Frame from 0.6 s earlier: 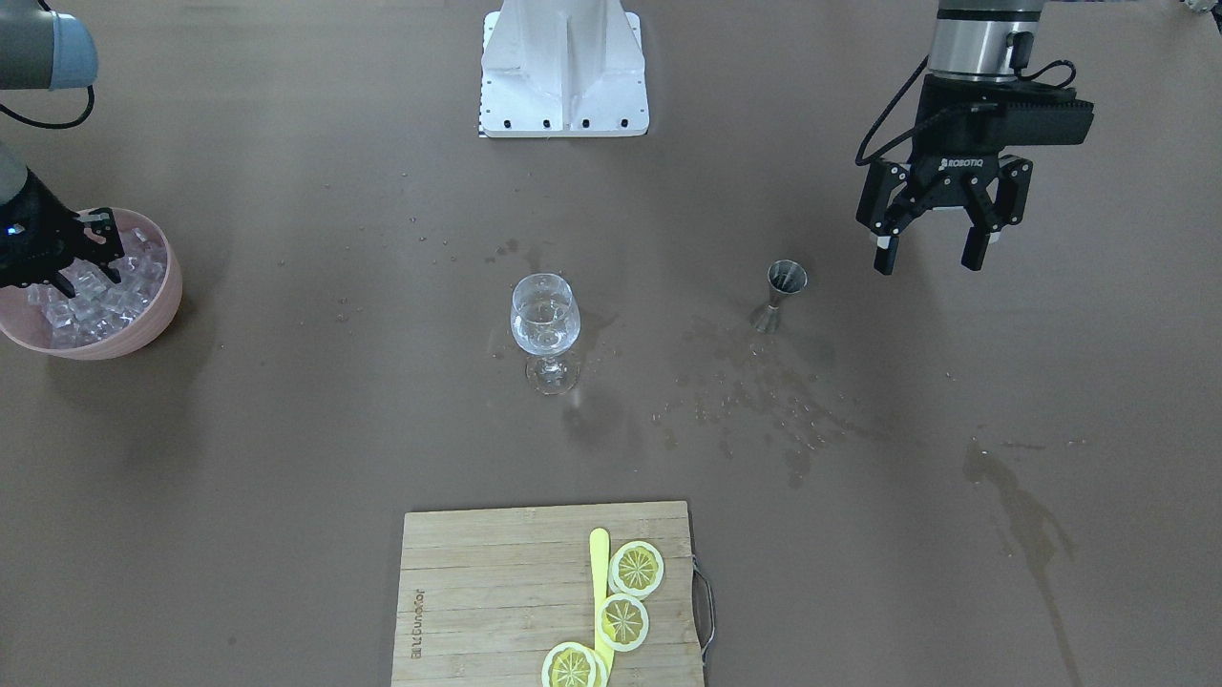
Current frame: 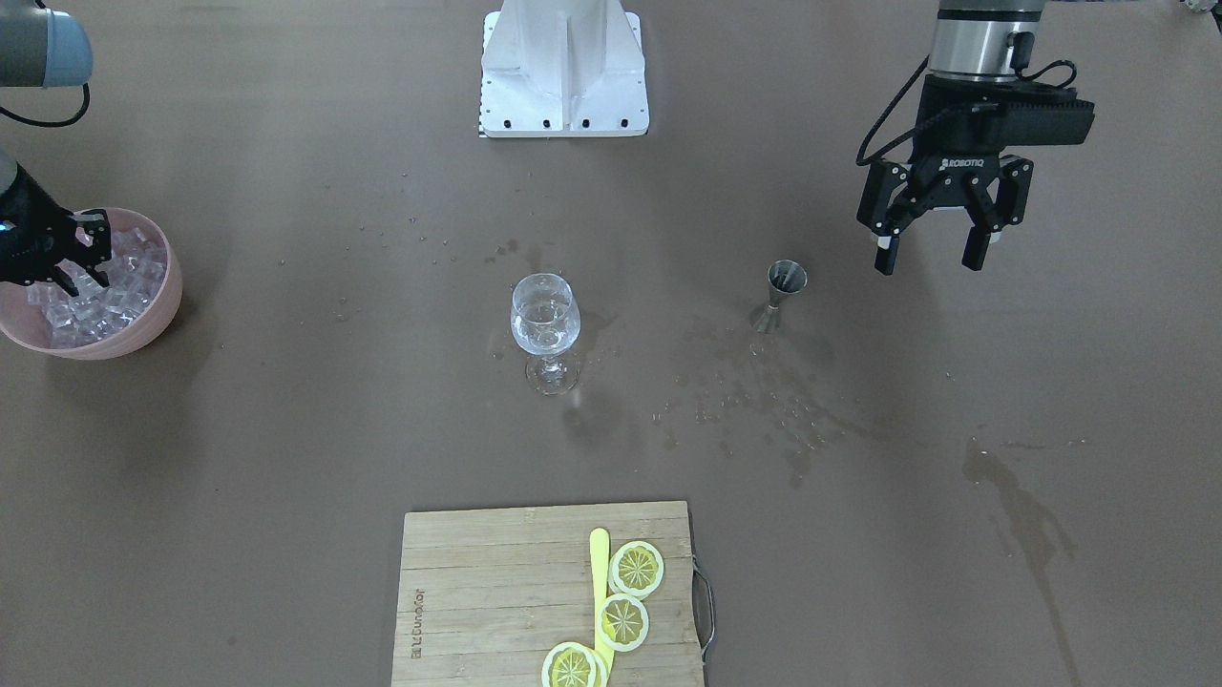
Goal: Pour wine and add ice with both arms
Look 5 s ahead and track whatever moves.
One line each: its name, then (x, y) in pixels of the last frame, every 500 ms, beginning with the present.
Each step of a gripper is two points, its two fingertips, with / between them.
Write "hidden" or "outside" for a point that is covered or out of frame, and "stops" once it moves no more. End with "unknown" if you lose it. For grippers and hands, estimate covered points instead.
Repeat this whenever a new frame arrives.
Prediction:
clear ice cube: (92, 288) (98, 285) (104, 281) (213, 269) (349, 254) (419, 261) (480, 271) (522, 285) (536, 306) (546, 322) (546, 322)
robot's left gripper: (968, 269)/(886, 273) (988, 271)/(905, 275) (1129, 296)/(1034, 294) outside/(1143, 309) outside outside outside outside outside outside outside
robot's right gripper: (107, 284)/(83, 293) (76, 277)/(50, 287) (108, 276)/(82, 286) (219, 263)/(194, 273) (358, 248)/(334, 258) (479, 244)/(455, 253) (515, 262)/(490, 270) (542, 282)/(517, 289) (551, 286)/(518, 296) (567, 262)/(489, 291) (440, 269)/(359, 295)

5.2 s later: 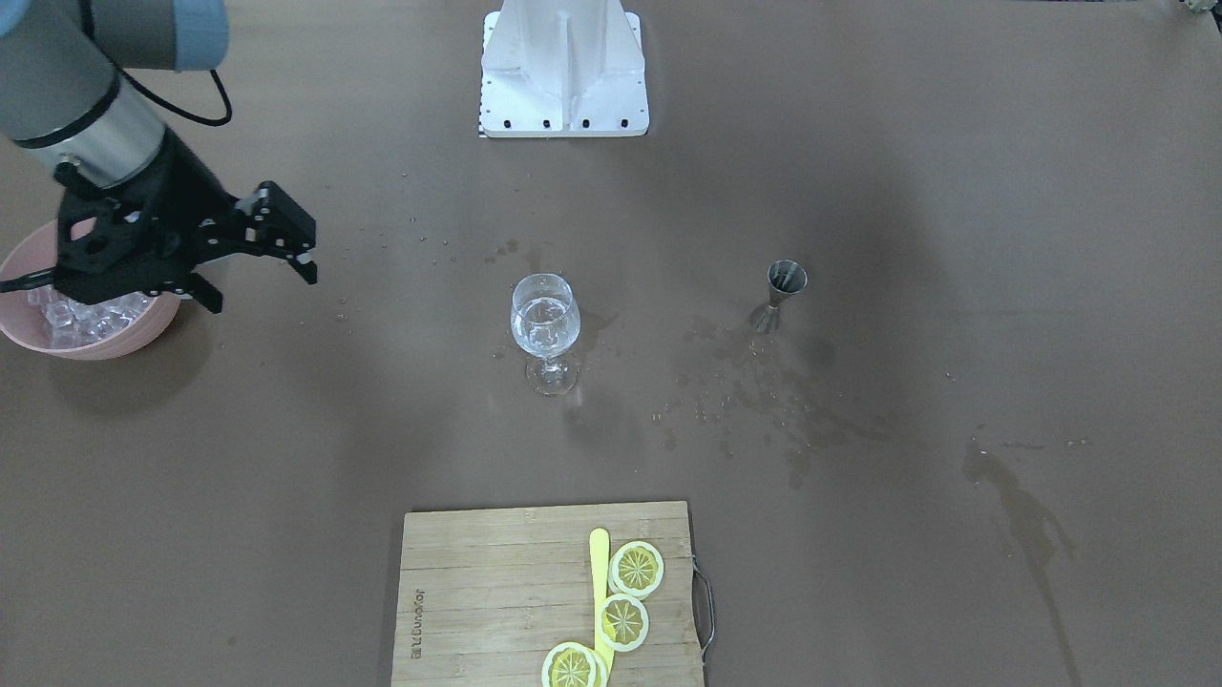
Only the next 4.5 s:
robot's right gripper: (325, 279)/(241, 305) (29, 301)/outside outside outside outside outside stops

